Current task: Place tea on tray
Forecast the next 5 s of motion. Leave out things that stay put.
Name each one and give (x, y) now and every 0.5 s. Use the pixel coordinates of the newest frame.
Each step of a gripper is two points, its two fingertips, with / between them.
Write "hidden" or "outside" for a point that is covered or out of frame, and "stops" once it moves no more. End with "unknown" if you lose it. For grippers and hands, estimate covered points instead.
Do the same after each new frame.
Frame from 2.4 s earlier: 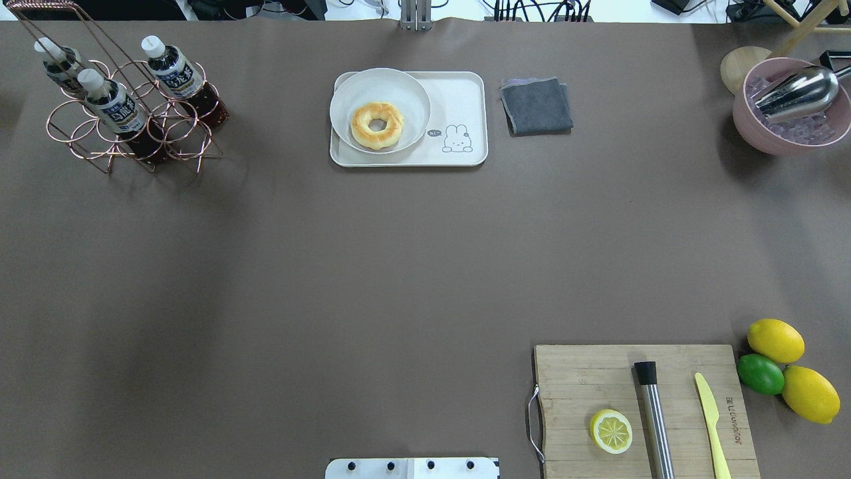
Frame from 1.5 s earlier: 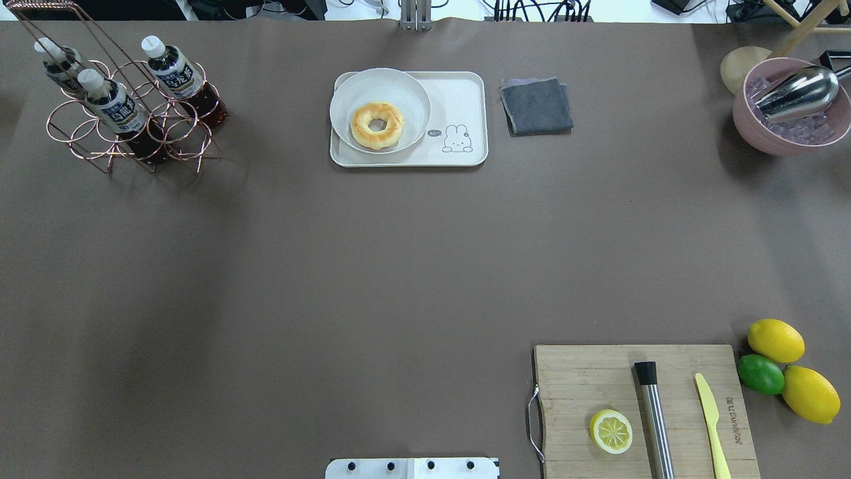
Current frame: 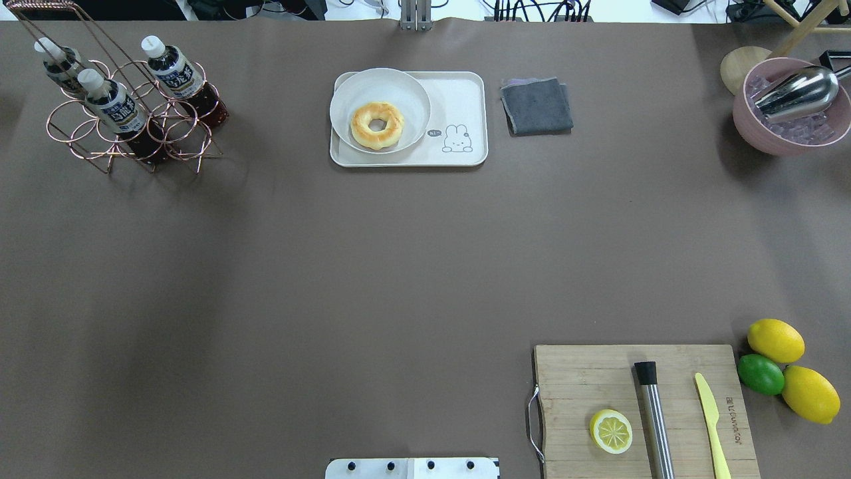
robot's left gripper: outside outside outside outside outside outside outside/(5, 111) outside/(20, 114) (14, 108)/(72, 119) (52, 97)/(108, 104) (60, 88)/(116, 94)

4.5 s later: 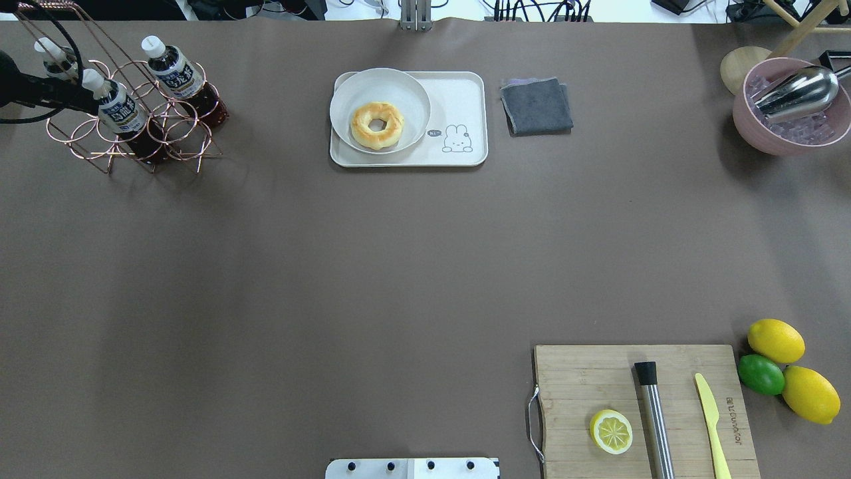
tea bottle with white cap: (126, 120) (126, 120) (126, 120) (126, 120) (126, 120) (126, 120) (124, 118) (111, 103) (82, 77) (67, 67) (100, 109)
robot's left gripper: (52, 97)/(109, 104) (60, 87)/(116, 94) (67, 83)/(119, 88) (76, 75)/(119, 79) (75, 73)/(118, 77) (78, 76)/(115, 80) (89, 78)/(109, 79) (70, 56)/(90, 58) (30, 21)/(52, 23) outside/(24, 3) (38, 49)/(62, 49)

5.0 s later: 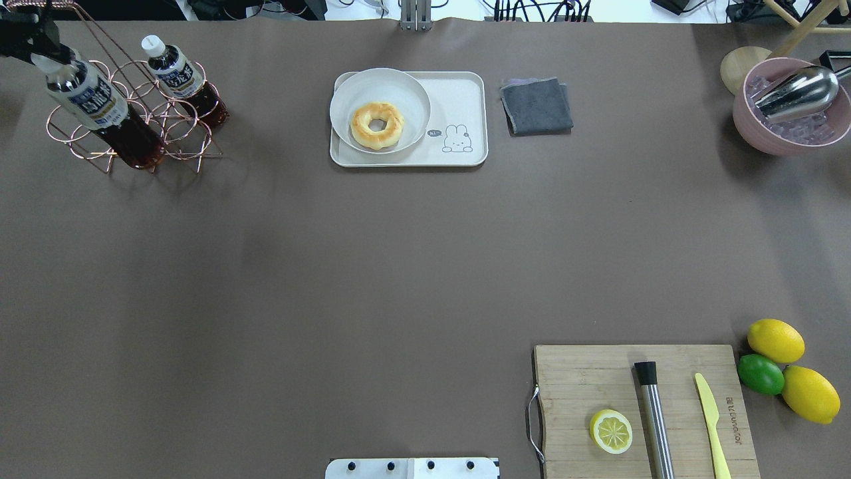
tea bottle with white cap: (102, 112) (180, 165) (263, 195) (347, 220) (396, 242) hidden hidden hidden hidden hidden hidden
robot's left gripper: (43, 55)/(67, 54) (125, 121)/(150, 119) (227, 150)/(252, 147) (318, 185)/(342, 180) (379, 215)/(403, 211) (387, 238)/(410, 234) (388, 247)/(411, 244) (386, 248)/(409, 244) (366, 245)/(427, 237) (348, 224)/(417, 225) (299, 207)/(366, 207)

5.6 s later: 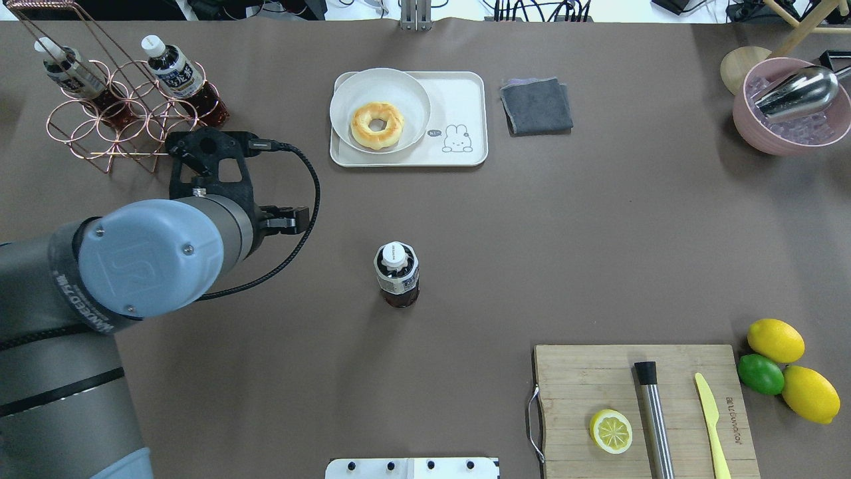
robot's left gripper: (224, 217)/(290, 215) (120, 199)/(190, 205) outside/(29, 174) outside outside outside outside stops
robot's right gripper: outside outside outside (720, 160)/(780, 165) (579, 182)/(650, 186) (460, 211)/(532, 213) (398, 215)/(466, 217) (378, 220)/(444, 221) (370, 228)/(434, 230) (370, 241)/(429, 242) (378, 241)/(422, 243)

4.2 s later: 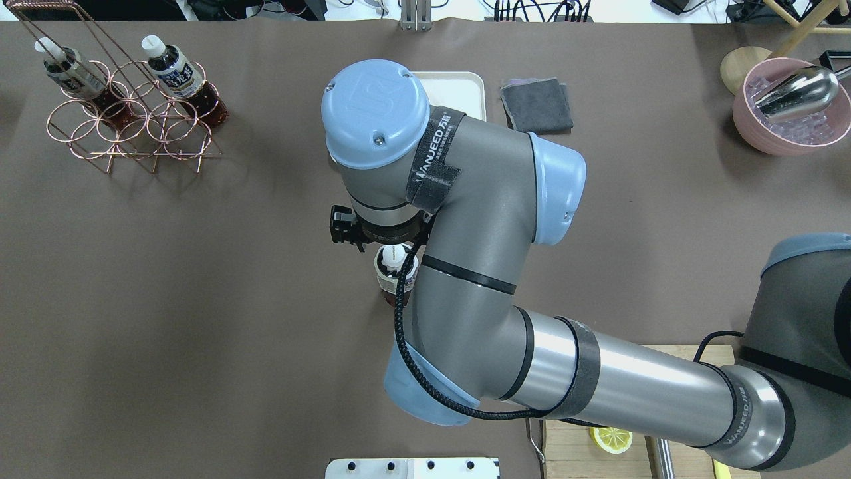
tea bottle with white cap: (398, 274) (398, 273) (398, 272) (395, 256) hidden hidden (460, 79) (462, 69) (461, 76) stops
robot's right gripper: (369, 235)/(433, 236) (371, 241)/(428, 243) (389, 242)/(412, 243) (385, 222)/(408, 223) (396, 162)/(420, 164) (442, 67)/(465, 69) (462, 9)/(482, 11) (460, 8)/(480, 10) (458, 22)/(477, 23) (458, 25)/(478, 27) (456, 27)/(484, 29)

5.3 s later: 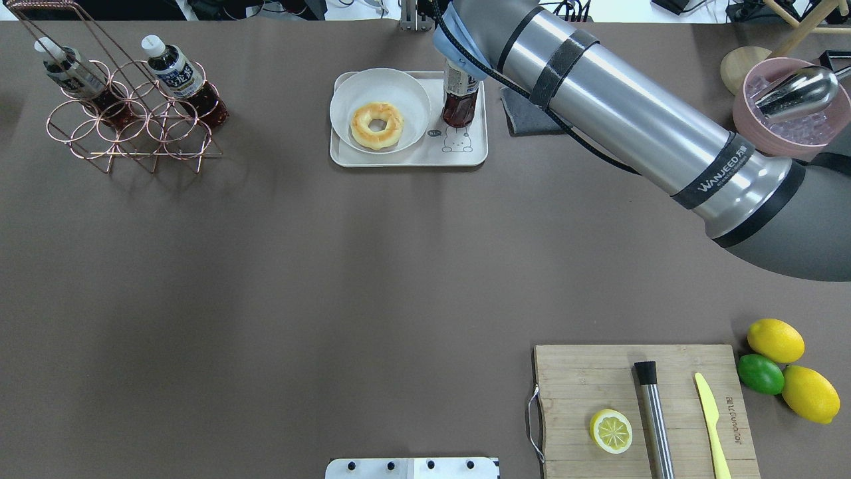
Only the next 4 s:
robot's right gripper: (443, 16)/(495, 21) outside (558, 61)/(626, 62) (737, 106)/(805, 86) outside outside outside stops

